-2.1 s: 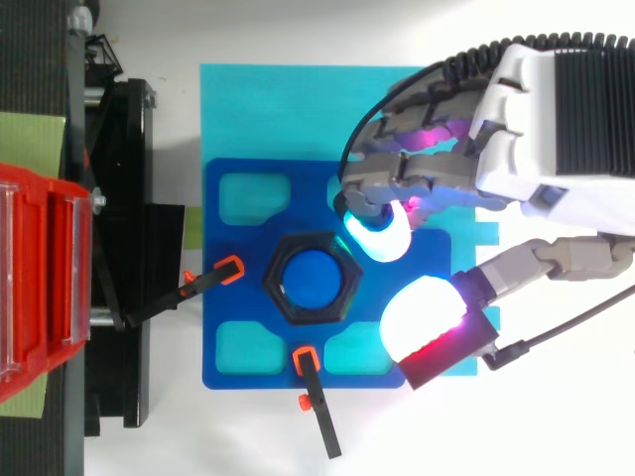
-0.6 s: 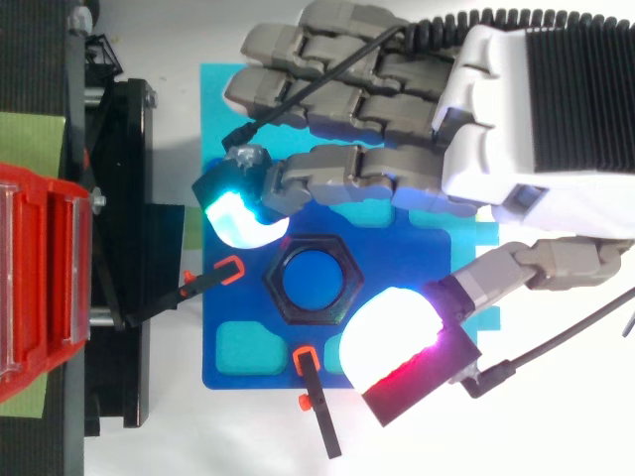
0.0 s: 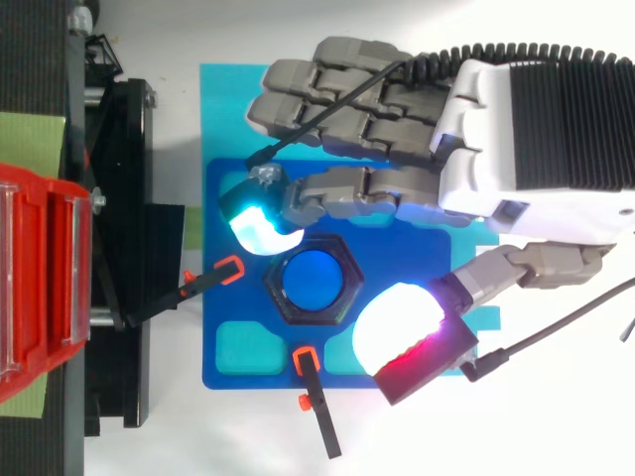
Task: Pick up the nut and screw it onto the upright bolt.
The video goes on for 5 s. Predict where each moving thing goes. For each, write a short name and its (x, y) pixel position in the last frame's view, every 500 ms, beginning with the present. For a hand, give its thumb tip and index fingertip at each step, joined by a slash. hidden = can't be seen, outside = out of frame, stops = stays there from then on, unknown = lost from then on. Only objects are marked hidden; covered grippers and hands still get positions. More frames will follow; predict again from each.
five-fingered robot hand: (389, 318)/(269, 234) (389, 316)/(290, 227) (388, 317)/(311, 223) (392, 310)/(346, 229) (425, 289)/(393, 214) (461, 278)/(379, 177) (436, 317)/(286, 188) (388, 353)/(250, 245) (392, 343)/(265, 245) (368, 338)/(251, 246) (359, 330)/(259, 239)

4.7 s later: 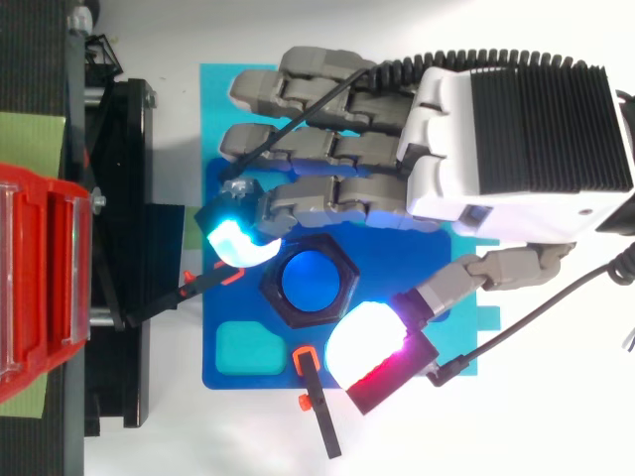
five-fingered robot hand: (358, 336)/(246, 246) (359, 326)/(268, 234) (360, 315)/(290, 222) (368, 286)/(317, 203) (379, 250)/(327, 168) (379, 240)/(295, 142) (367, 277)/(236, 157) (369, 305)/(237, 194) (374, 306)/(252, 200) (373, 317)/(257, 214) (367, 321)/(254, 220)

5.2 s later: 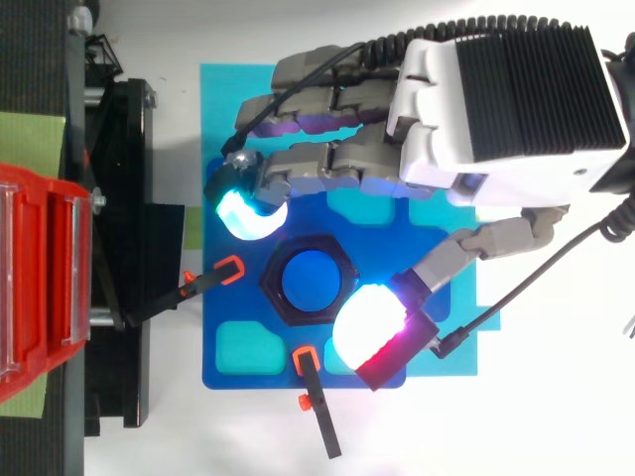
five-fingered robot hand: (363, 318)/(253, 218) (362, 323)/(253, 224) (363, 326)/(256, 228) (364, 328)/(259, 230) (366, 328)/(263, 231) (369, 319)/(283, 227) (375, 313)/(303, 225) (383, 307)/(310, 217) (384, 309)/(276, 210) (386, 312)/(242, 202) (352, 336)/(216, 254)

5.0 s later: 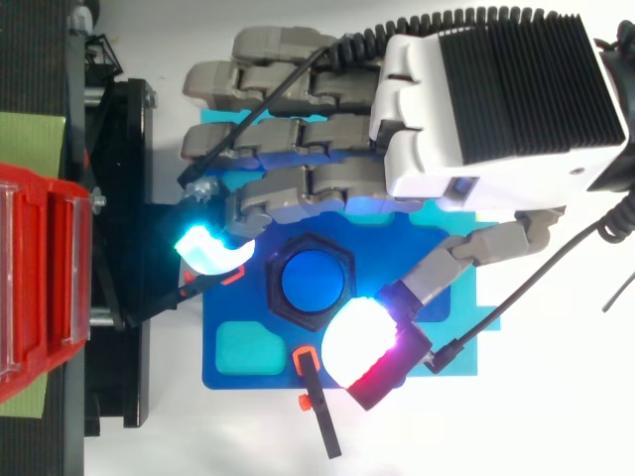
five-fingered robot hand: (352, 336)/(216, 254) (356, 335)/(225, 258) (360, 334)/(236, 257) (362, 330)/(246, 254) (365, 322)/(261, 243) (370, 308)/(295, 229) (381, 294)/(342, 218) (378, 286)/(297, 201) (370, 283)/(254, 191) (350, 296)/(232, 206) (345, 296)/(241, 208)

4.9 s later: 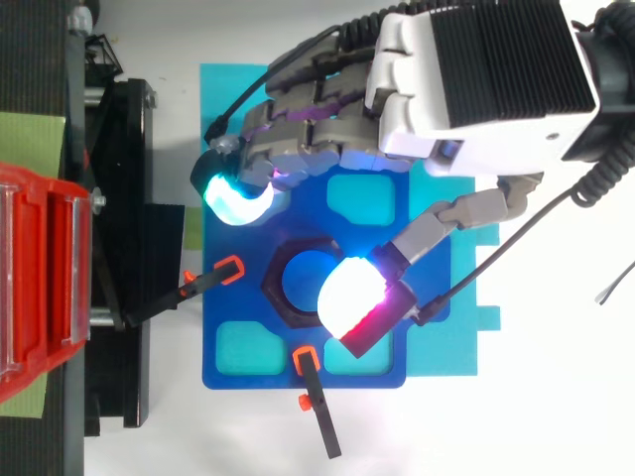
five-fingered robot hand: (346, 292)/(240, 203) (342, 315)/(243, 225) (338, 338)/(247, 246) (341, 331)/(260, 242) (350, 296)/(286, 215) (374, 291)/(292, 204) (397, 285)/(297, 194) (384, 303)/(272, 211) (347, 338)/(226, 246) (344, 348)/(219, 259) (350, 352)/(225, 270)

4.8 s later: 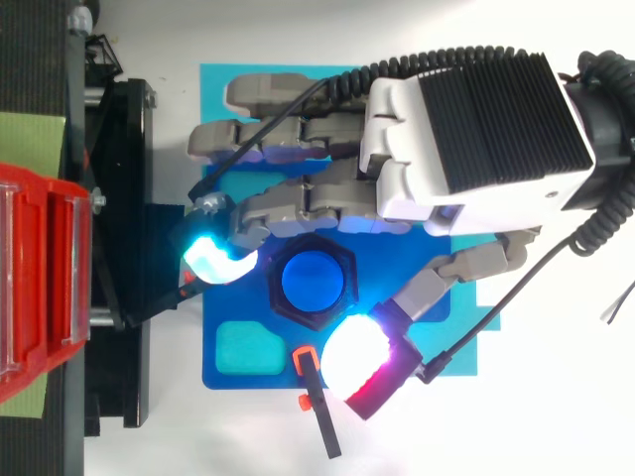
five-fingered robot hand: (348, 351)/(220, 263) (353, 353)/(232, 281) (359, 340)/(245, 274) (371, 303)/(282, 236) (382, 276)/(319, 213) (378, 296)/(284, 232) (368, 336)/(205, 266) (377, 387)/(207, 333) (344, 325)/(201, 270) (348, 340)/(226, 284) (352, 326)/(243, 262)

